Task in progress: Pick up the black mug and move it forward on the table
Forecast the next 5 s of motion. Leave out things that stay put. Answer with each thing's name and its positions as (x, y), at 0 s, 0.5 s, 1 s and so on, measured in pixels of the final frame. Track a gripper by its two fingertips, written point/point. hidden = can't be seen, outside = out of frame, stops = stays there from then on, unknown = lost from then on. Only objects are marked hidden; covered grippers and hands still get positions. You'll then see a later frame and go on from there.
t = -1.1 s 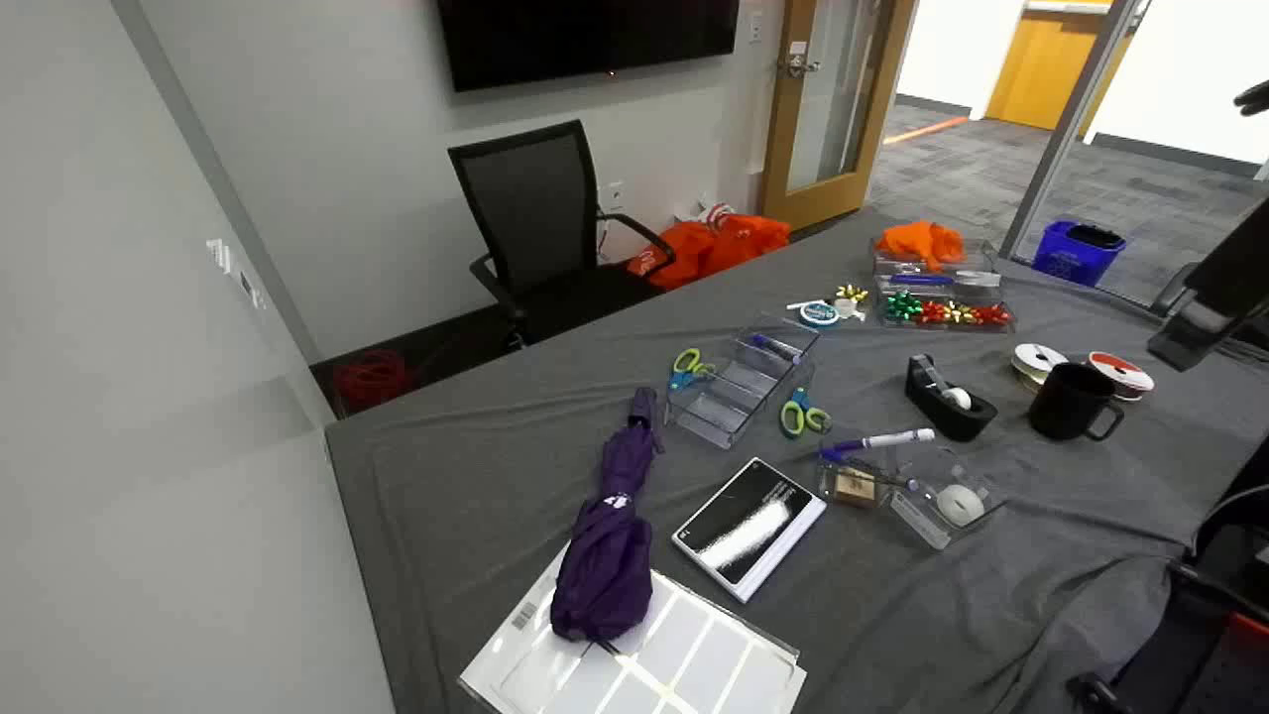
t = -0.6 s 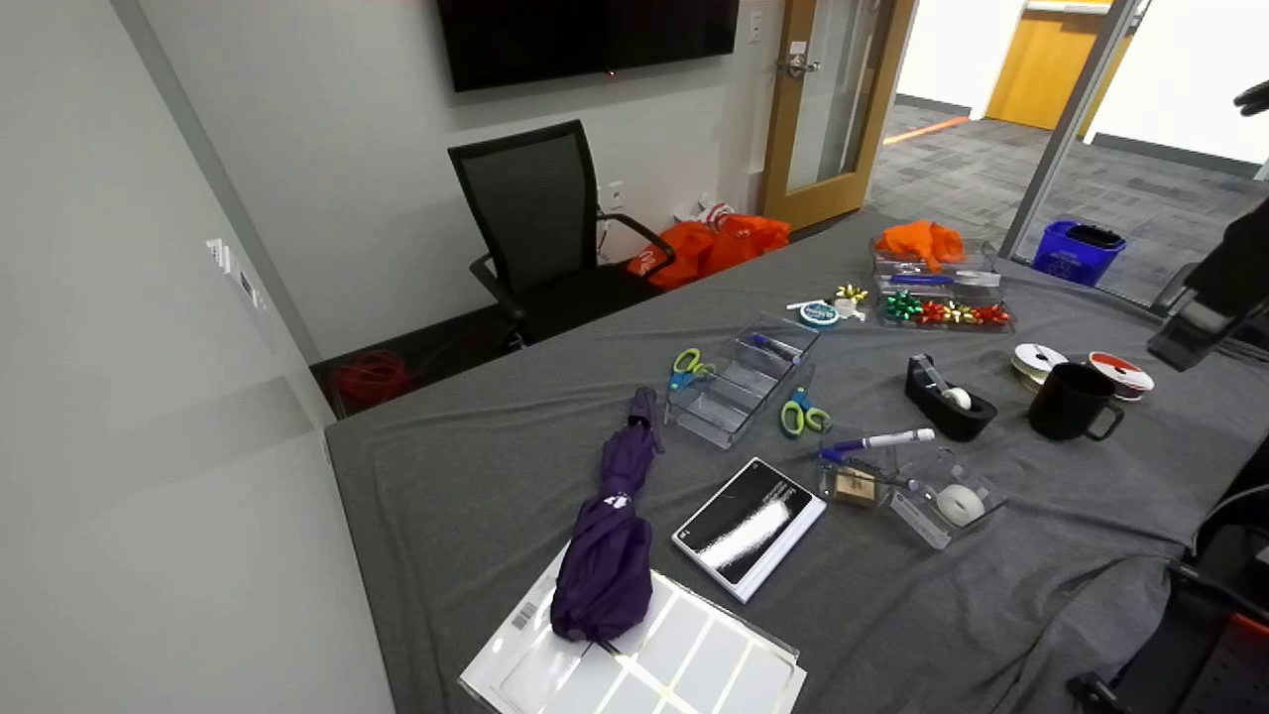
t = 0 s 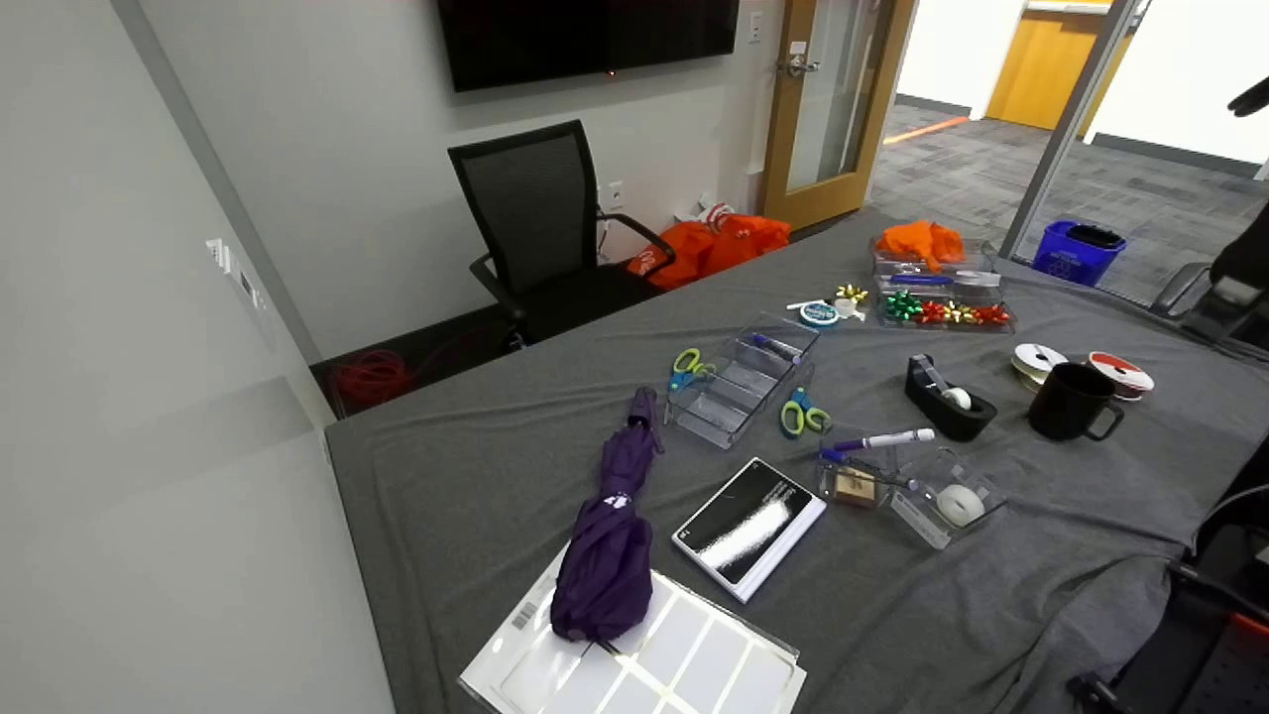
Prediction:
gripper: (1246, 301)/(1200, 323) (1250, 295)/(1219, 316) (1247, 280)/(1221, 304) (1224, 286)/(1198, 307) (1176, 324)/(1141, 340) (1150, 349)/(1108, 367) (1147, 358)/(1106, 381) (1145, 359)/(1104, 380) (1148, 375)/(1109, 396) (1135, 398)/(1098, 423) (1108, 408)/(1073, 435)

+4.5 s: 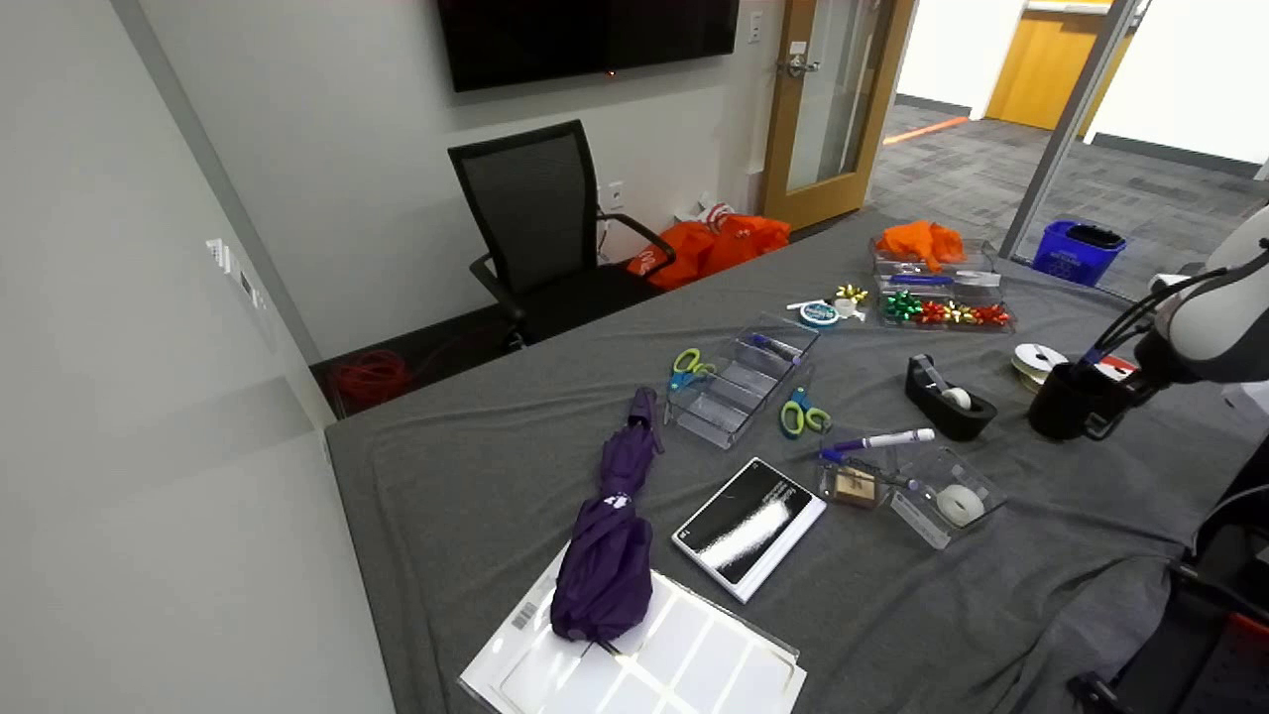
black mug: (1073, 403) (1069, 401) (1065, 399) (1064, 395) (1062, 384) (1051, 360) (1022, 315) (991, 281) (955, 292) (924, 309) (906, 321)
gripper: (1133, 399)/(1097, 424) (1107, 409)/(1072, 436) (1099, 419)/(1075, 436) (1085, 424)/(1078, 429) (1086, 420)/(1079, 425) (1070, 396)/(1062, 400) (1036, 348)/(1026, 349) (1001, 307)/(990, 306) (956, 323)/(946, 321) (924, 339)/(914, 337) (906, 349)/(896, 347)

